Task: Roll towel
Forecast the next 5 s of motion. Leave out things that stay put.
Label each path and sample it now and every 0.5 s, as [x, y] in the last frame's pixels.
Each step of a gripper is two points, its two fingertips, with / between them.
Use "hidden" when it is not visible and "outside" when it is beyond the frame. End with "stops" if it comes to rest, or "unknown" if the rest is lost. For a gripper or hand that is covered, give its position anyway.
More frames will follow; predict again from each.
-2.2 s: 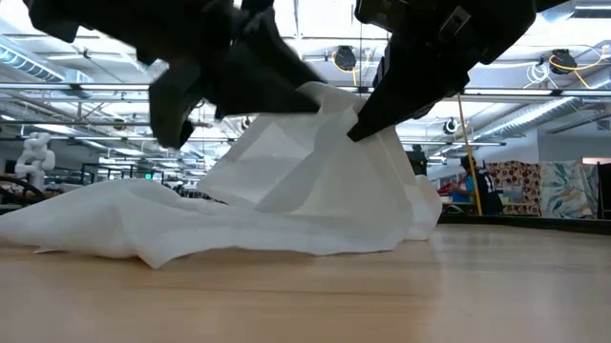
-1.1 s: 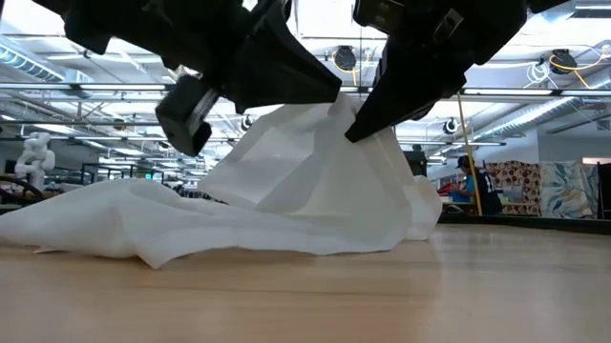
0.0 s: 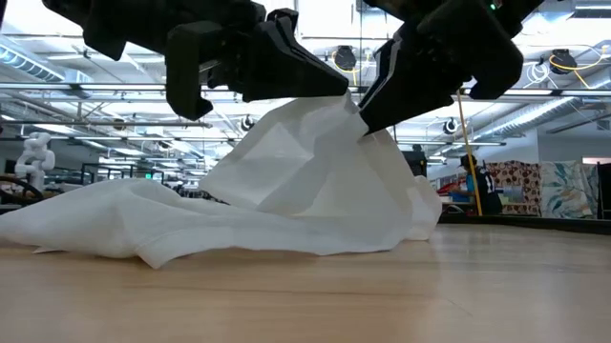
robot's left gripper: [345, 86]/[345, 86] [345, 88]/[345, 88] [329, 99]/[326, 96] [325, 77]/[325, 87] [336, 100]/[350, 128] [329, 120]/[349, 142] [344, 141]/[362, 174] [337, 146]/[339, 150] [345, 120]/[345, 121] [342, 130]/[342, 129] [340, 137]/[340, 136]
robot's right gripper: [350, 134]/[347, 130] [351, 134]/[350, 134] [354, 139]/[354, 139] [355, 141]/[355, 141] [355, 139]/[355, 139] [356, 144]/[356, 144] [357, 148]/[357, 148] [356, 149]/[356, 149] [378, 129]/[376, 126] [375, 64]/[376, 63] [363, 108]/[365, 99]

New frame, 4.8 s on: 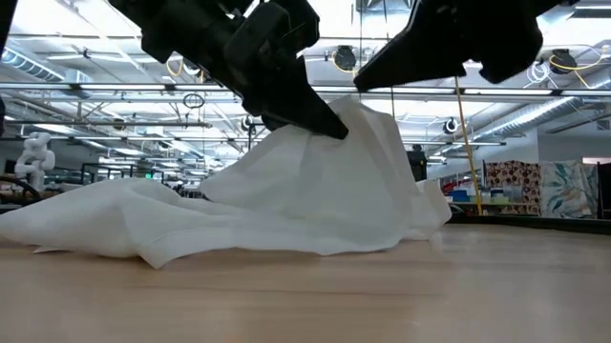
robot's right gripper: [358, 85]/[361, 78] [357, 124]/[360, 116] [358, 119]/[358, 118] [357, 120]/[357, 120] [356, 127]/[356, 127] [355, 129]/[355, 128] [382, 121]/[384, 117] [431, 117]/[430, 115] [374, 72]/[375, 70] [343, 107]/[343, 100] [359, 107]/[359, 101]

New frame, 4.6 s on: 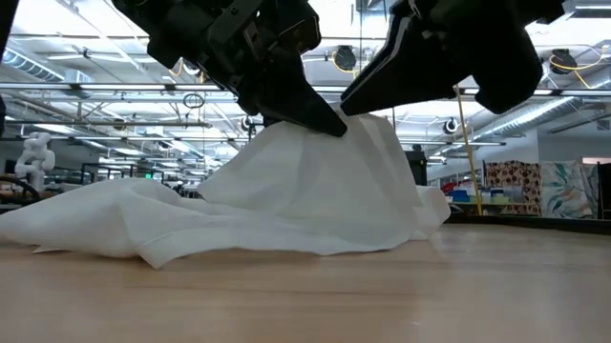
white paper towel: [273, 194] [273, 194] [273, 194] [273, 194] [274, 194] [275, 193] [277, 193] [281, 192] [286, 189] [290, 187] [291, 185]
robot's left gripper: [340, 132]/[340, 131] [336, 138]/[336, 137] [342, 129]/[342, 129] [342, 129]/[342, 128] [340, 126]/[340, 125] [340, 131]/[339, 124] [331, 141]/[328, 136] [330, 142]/[328, 137] [331, 143]/[329, 138] [332, 143]/[329, 135] [311, 143]/[306, 135]
robot's right gripper: [345, 110]/[344, 103] [367, 107]/[366, 101] [362, 128]/[364, 123] [353, 125]/[355, 121] [358, 125]/[358, 125] [369, 121]/[369, 121] [370, 121]/[370, 121] [378, 105]/[378, 105] [381, 94]/[381, 94] [383, 85]/[383, 85] [392, 82]/[392, 82]

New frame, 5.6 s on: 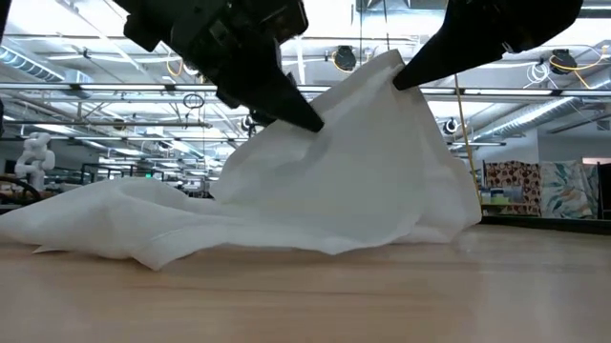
white paper towel: [291, 185] [293, 184] [293, 183] [293, 183] [297, 180] [299, 178] [300, 178] [309, 174] [323, 166] [321, 168] [313, 175]
robot's left gripper: [324, 133]/[319, 124] [341, 110]/[342, 100] [355, 100]/[365, 98] [354, 114]/[363, 120] [362, 106]/[362, 106] [361, 107]/[361, 107] [358, 111]/[360, 111] [357, 111]/[360, 111] [355, 110]/[359, 113] [357, 107]/[357, 110] [349, 140]/[349, 140]
robot's right gripper: [397, 84]/[397, 84] [394, 84]/[394, 84] [393, 82]/[393, 82] [391, 79]/[391, 79] [403, 86]/[403, 86] [387, 76]/[388, 78] [388, 74]/[388, 74] [392, 48]/[392, 48] [395, 26]/[395, 26] [400, 29]/[400, 29] [409, 37]/[409, 42]

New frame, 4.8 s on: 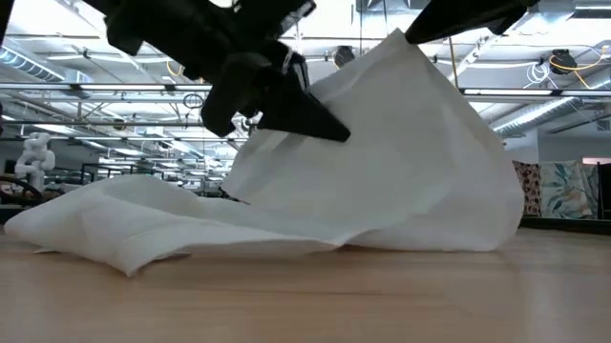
white paper towel: [315, 175] [309, 175] [292, 176] [274, 176] [271, 170] [266, 176] stops
robot's left gripper: [345, 134]/[345, 134] [340, 131]/[340, 131] [316, 116]/[316, 116] [310, 125]/[310, 125] [307, 102]/[307, 102] [308, 119]/[308, 118] [307, 120]/[307, 120] [303, 123]/[303, 123] stops
robot's right gripper: [409, 38]/[409, 40] [423, 20]/[421, 30] [392, 11]/[390, 17] [365, 39]/[367, 40] [384, 83]/[384, 83] [373, 60]/[379, 66] [343, 111]/[360, 112] [332, 87]/[333, 87] [368, 73]/[377, 73] [354, 89]/[364, 81] [351, 89]/[360, 81]

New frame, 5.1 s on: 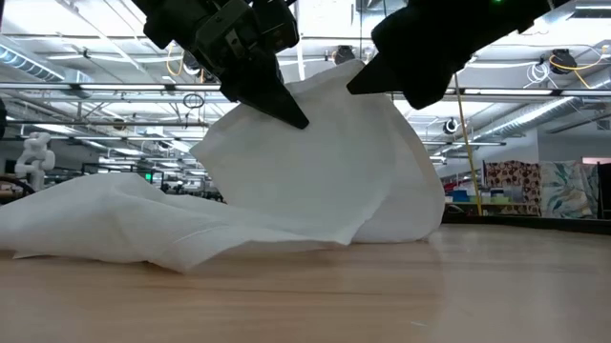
white paper towel: [263, 179] [264, 177] [264, 177] [264, 178] [263, 177] [265, 172] [269, 167] stops
robot's left gripper: [302, 125]/[302, 125] [302, 124]/[302, 124] [302, 124]/[302, 124] [302, 124]/[302, 124] [302, 123]/[301, 122] [312, 110]/[310, 106] [325, 94]/[323, 91] [326, 81]/[326, 81] [319, 93]/[319, 93] stops
robot's right gripper: [352, 86]/[361, 79] [372, 94]/[381, 87] [378, 109]/[385, 101] [358, 97]/[366, 91] [345, 76]/[345, 76] [343, 62]/[343, 62] [346, 43]/[347, 43] [346, 43]/[347, 43] [377, 31]/[378, 32] [364, 21]/[366, 20] [348, 37]/[348, 32]

